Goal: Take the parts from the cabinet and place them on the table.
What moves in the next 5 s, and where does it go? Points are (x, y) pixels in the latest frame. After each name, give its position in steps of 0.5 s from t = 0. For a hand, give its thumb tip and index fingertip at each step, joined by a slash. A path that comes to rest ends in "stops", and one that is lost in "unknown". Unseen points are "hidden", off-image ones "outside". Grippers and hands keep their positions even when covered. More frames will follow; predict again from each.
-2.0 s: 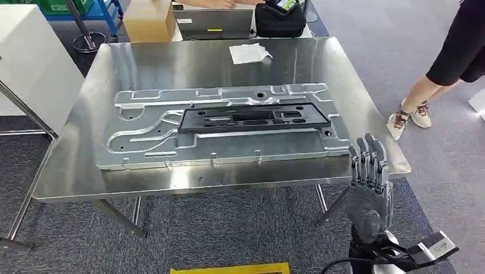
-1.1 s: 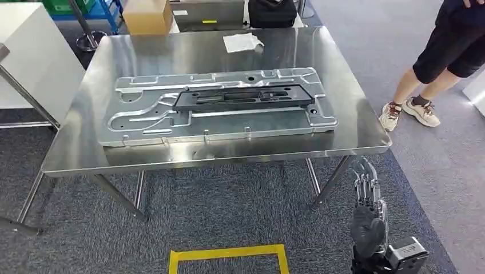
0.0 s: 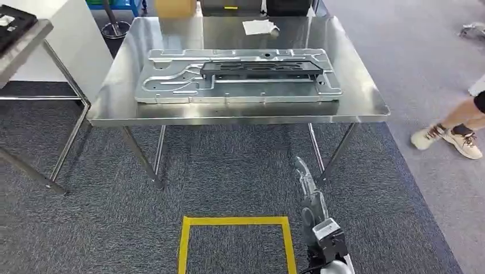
right robot hand: (305, 210)/(297, 157) (282, 215)/(278, 171) (258, 221)/(259, 184) (239, 228)/(240, 185) (226, 227)/(225, 183) (217, 228)/(216, 184) (211, 230)/(208, 184) (209, 230)/(206, 184) (220, 231)/(219, 185) (269, 225)/(271, 182) (290, 229)/(296, 188)

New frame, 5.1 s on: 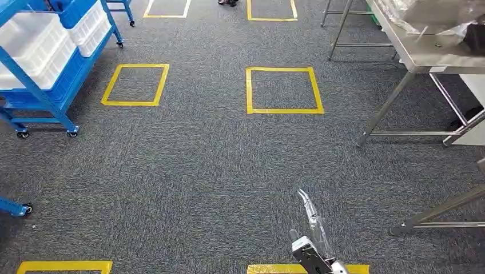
right robot hand: (293, 230)/(299, 190) (293, 226)/(301, 186) (294, 223)/(303, 182) (294, 218)/(306, 180) (296, 219)/(307, 180) (299, 221)/(310, 182) (303, 224)/(315, 185) (313, 224)/(324, 189) (324, 227)/(336, 194) (324, 232)/(336, 199) (326, 236)/(338, 204)

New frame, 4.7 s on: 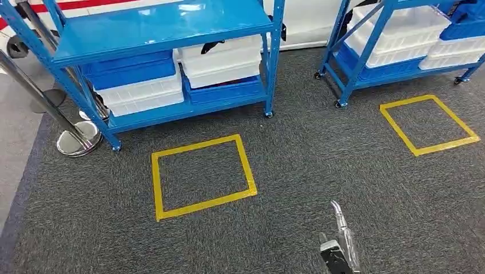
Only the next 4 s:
right robot hand: (321, 234)/(333, 201) (329, 238)/(341, 206) (335, 240)/(347, 210) (338, 239)/(349, 210) (272, 222)/(279, 191) (312, 225)/(321, 195) (329, 226)/(335, 203) (328, 223)/(338, 202) (313, 226)/(339, 201)

